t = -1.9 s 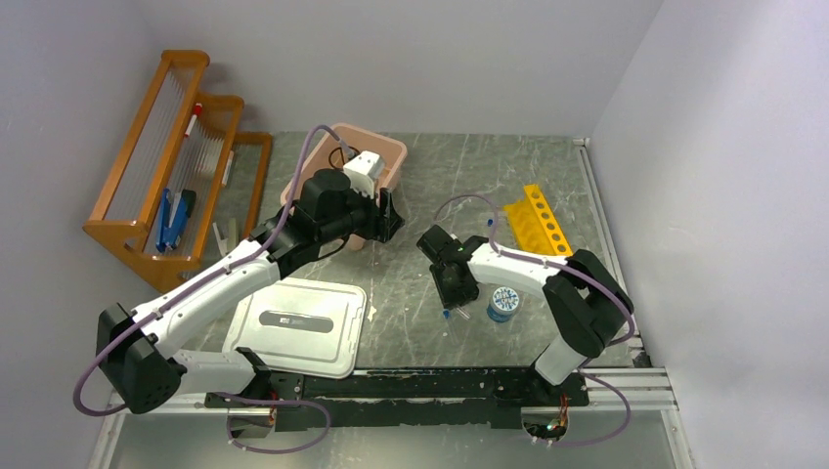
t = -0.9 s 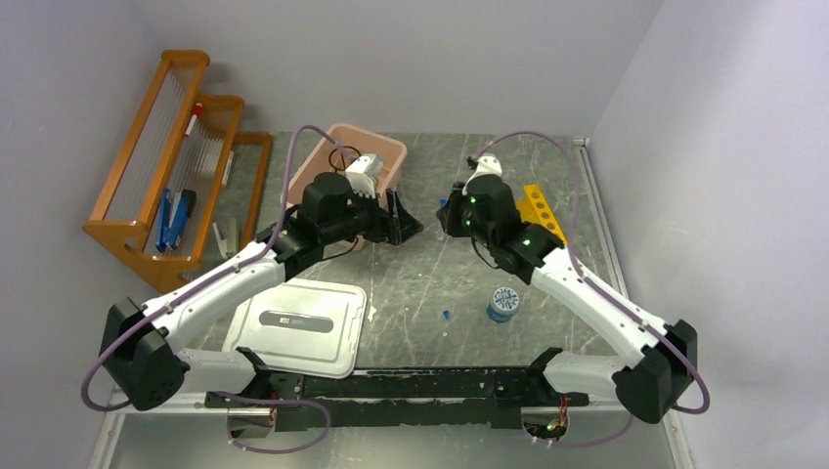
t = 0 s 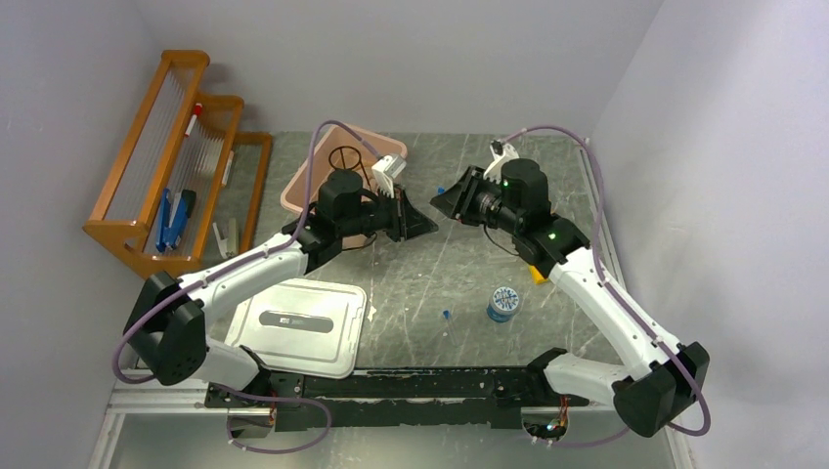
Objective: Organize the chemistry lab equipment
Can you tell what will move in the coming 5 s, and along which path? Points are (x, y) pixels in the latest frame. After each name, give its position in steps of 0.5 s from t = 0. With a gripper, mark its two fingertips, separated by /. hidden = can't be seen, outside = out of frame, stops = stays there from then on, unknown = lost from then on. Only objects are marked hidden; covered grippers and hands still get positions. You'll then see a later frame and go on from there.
blue-capped test tube: (433, 210) (438, 215) (445, 216) (449, 212) hidden hidden hidden hidden hidden hidden (491, 234)
robot's left gripper: (435, 225)/(436, 225) (431, 232)/(432, 233) (430, 234)/(431, 235) (417, 220)/(433, 239) (414, 219)/(430, 236) (413, 220)/(429, 236) (413, 222)/(429, 238) (413, 223)/(428, 239) (408, 223)/(425, 238) (386, 210)/(410, 223) (382, 208)/(406, 219)
robot's right gripper: (433, 199)/(442, 202) (436, 202)/(448, 206) (439, 206)/(445, 208) (462, 207)/(466, 208) (494, 210)/(499, 210) (495, 219)/(499, 219) (495, 221)/(499, 222) (490, 224)/(501, 225) (487, 211)/(506, 215) (456, 260)/(476, 260) (443, 312)/(454, 310)

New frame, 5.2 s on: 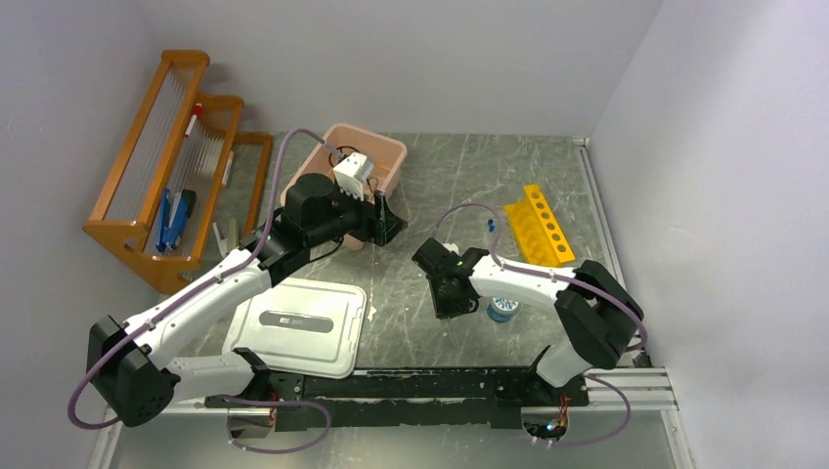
blue-capped test tube: (447, 321) (446, 306) (426, 241) (420, 235) (419, 234) (422, 234) (425, 232) hidden hidden hidden hidden
robot's left gripper: (381, 211)/(405, 221) (380, 223)/(404, 232) (410, 241)/(424, 250) (420, 246)/(421, 247) (412, 245)/(413, 246) (411, 245)/(411, 246) (411, 246)/(411, 247) (401, 231)/(415, 254) stops
robot's right gripper: (442, 316)/(451, 314) (441, 298)/(446, 297) (426, 226)/(430, 226) (419, 221)/(429, 224) (418, 218)/(437, 225) (418, 229)/(430, 233) (419, 228)/(423, 229) (461, 221)/(465, 222) (502, 226)/(506, 227) (500, 226)/(504, 226) (496, 230)/(500, 231)

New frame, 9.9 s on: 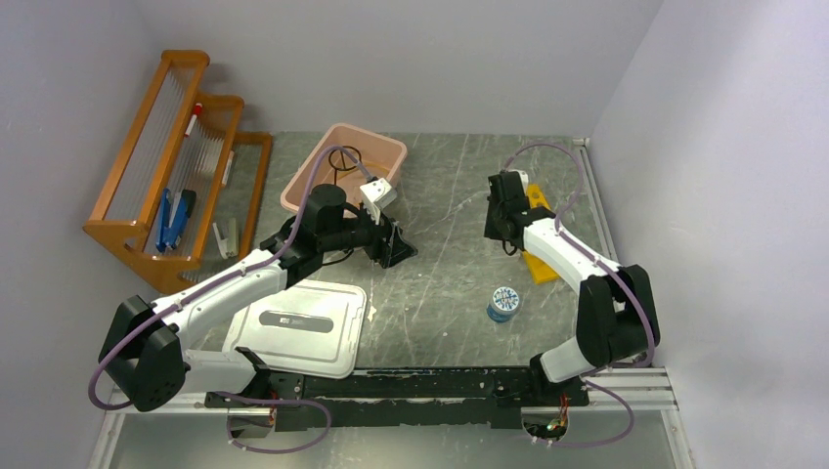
white plastic lid: (295, 325) (295, 325) (295, 325) (295, 325) (295, 324) (294, 324) (310, 322) (356, 317) (377, 315) (374, 319) (370, 323)
robot's left gripper: (403, 232)/(417, 250) (403, 232)/(417, 250) (403, 232)/(417, 250) (376, 212)/(400, 224) (318, 155)/(358, 159) (306, 156)/(348, 158) (308, 159)/(350, 162) (318, 173)/(356, 176) (326, 210)/(361, 210) (301, 224)/(327, 216) (300, 261)/(321, 252)
robot's right gripper: (492, 230)/(499, 231) (493, 233)/(500, 233) (492, 235)/(504, 237) (480, 213)/(497, 217) (369, 294)/(391, 286) (350, 296)/(362, 290) (362, 290)/(367, 287) (424, 295)/(430, 293) (421, 286)/(435, 281) (398, 276)/(407, 270) (390, 272)/(395, 267)

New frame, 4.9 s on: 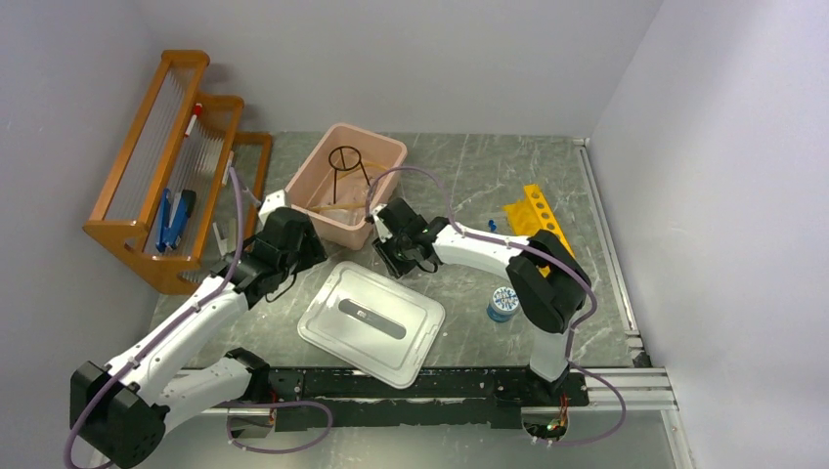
white plastic lid: (370, 323) (370, 323) (372, 321) (393, 296) (406, 292) stops
robot's left gripper: (299, 255)/(321, 246) (306, 275)/(327, 265) (307, 275)/(329, 264) (305, 271)/(330, 258) (333, 287)/(360, 275) (357, 295)/(378, 287) (360, 295)/(373, 290) (352, 296)/(372, 289) (350, 296)/(372, 288) (344, 298)/(366, 289) (343, 297)/(367, 289)
robot's right gripper: (391, 273)/(398, 267) (385, 283)/(394, 275) (388, 284)/(393, 279) (422, 266)/(427, 263) (442, 272)/(447, 270) (439, 279)/(443, 279) (440, 279)/(446, 278) (440, 278)/(446, 278) (436, 267)/(436, 267) (434, 283)/(447, 280) (438, 282)/(440, 281)

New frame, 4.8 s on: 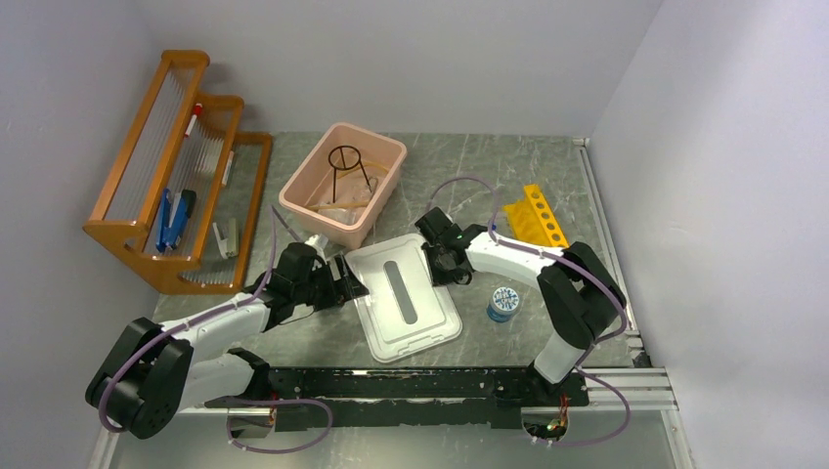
white plastic lid: (402, 295) (400, 297) (399, 297) (397, 297) (393, 280) (395, 206) (376, 181) (355, 161) (347, 161) (347, 170) (347, 172)
robot's left gripper: (343, 298)/(366, 290) (342, 297)/(367, 289) (357, 301)/(375, 293) (367, 295)/(369, 294) (361, 288)/(363, 288) (377, 198)/(380, 198) (346, 147)/(349, 145) (330, 146)/(332, 143) (308, 154)/(317, 146) (282, 152)/(299, 141) (286, 167)/(304, 160)
robot's right gripper: (436, 284)/(443, 282) (440, 282)/(441, 282) (436, 283)/(437, 283) (434, 292)/(439, 292) (432, 254)/(452, 253) (427, 198)/(450, 200) (411, 167)/(435, 175) (389, 175)/(409, 180) (385, 175)/(400, 178) (387, 171)/(396, 174) (389, 179)/(396, 182)

